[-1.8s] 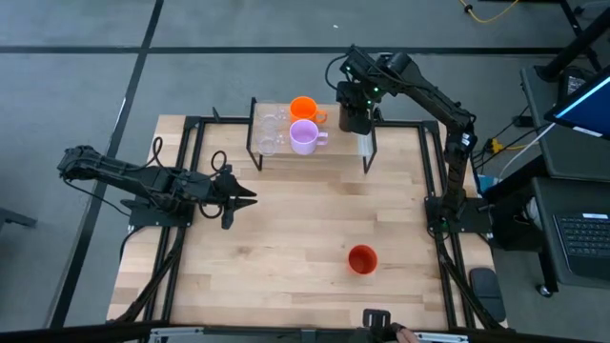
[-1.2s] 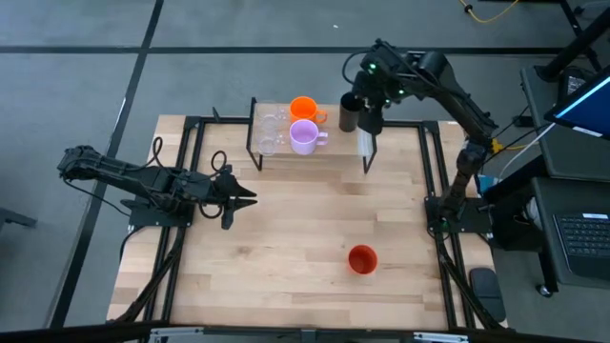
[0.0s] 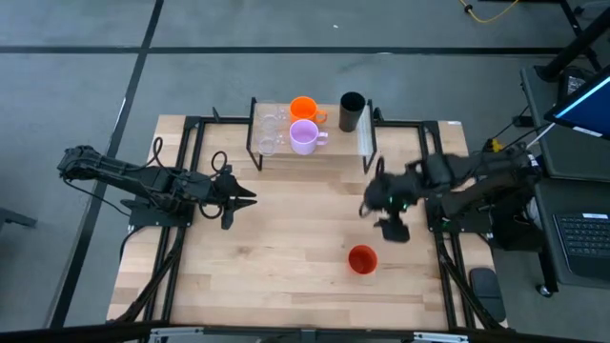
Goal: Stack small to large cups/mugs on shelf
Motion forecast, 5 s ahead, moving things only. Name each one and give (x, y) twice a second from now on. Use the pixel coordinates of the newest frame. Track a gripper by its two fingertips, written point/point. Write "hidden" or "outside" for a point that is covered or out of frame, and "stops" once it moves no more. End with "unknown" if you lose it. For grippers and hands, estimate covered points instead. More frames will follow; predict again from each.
red plastic cup: (362, 260) (362, 260) (362, 260) (362, 260) (363, 259) (361, 254) (359, 237) (361, 209) (363, 167) (363, 124) (360, 114)
robot's right gripper: (374, 225)/(372, 209) (380, 270)/(372, 253) (375, 282)/(368, 267) (373, 282)/(367, 267) (370, 277)/(366, 268) (364, 271)/(364, 270) (365, 252)/(365, 252) (370, 234)/(370, 234) (368, 181)/(368, 180) (368, 139)/(368, 138) (365, 128)/(365, 128)

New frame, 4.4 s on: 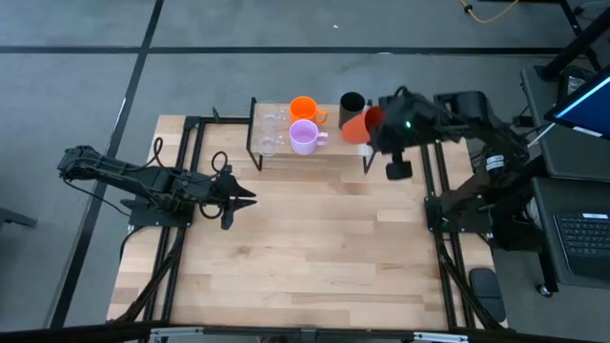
red plastic cup: (363, 126) (360, 116) (354, 114) (354, 122) (361, 132) (359, 135) (355, 135) stops
robot's right gripper: (367, 146)/(367, 145) (367, 129)/(367, 129) (358, 129)/(358, 129) (355, 133)/(355, 133) (364, 143)/(364, 143) (362, 148)/(362, 147) (358, 147)/(357, 147) (354, 146)/(354, 146) stops

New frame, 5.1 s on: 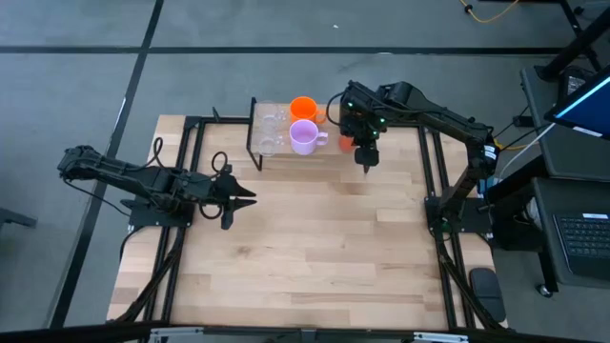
robot's right gripper: (353, 145)/(353, 145) (353, 145)/(353, 145) (352, 146)/(352, 143) (352, 146)/(352, 143) (352, 145)/(352, 142) (352, 149)/(351, 138) (355, 143)/(354, 130) (365, 125)/(365, 109) (368, 109)/(371, 92) (402, 116)/(404, 99) (417, 123)/(420, 106)

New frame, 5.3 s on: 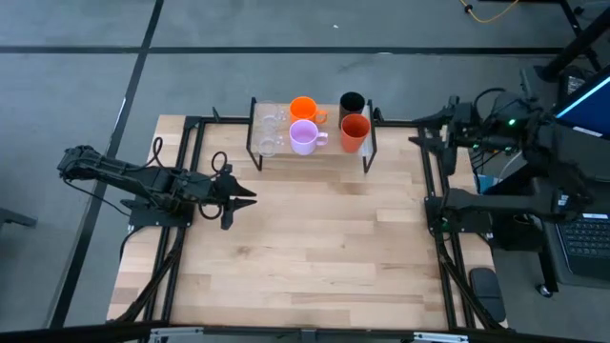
robot's left gripper: (257, 196)/(257, 201) (257, 196)/(257, 201) (257, 196)/(257, 201) (257, 196)/(257, 201) (257, 196)/(257, 201) (251, 189)/(250, 195) (227, 172)/(227, 178) (226, 177)/(225, 183) (224, 186)/(222, 192) (236, 190)/(236, 195) (238, 192)/(237, 197)
robot's right gripper: (408, 137)/(411, 122) (390, 157)/(393, 144) (376, 172)/(378, 161) (377, 177)/(379, 167) (381, 169)/(386, 159) (379, 176)/(383, 165) stops

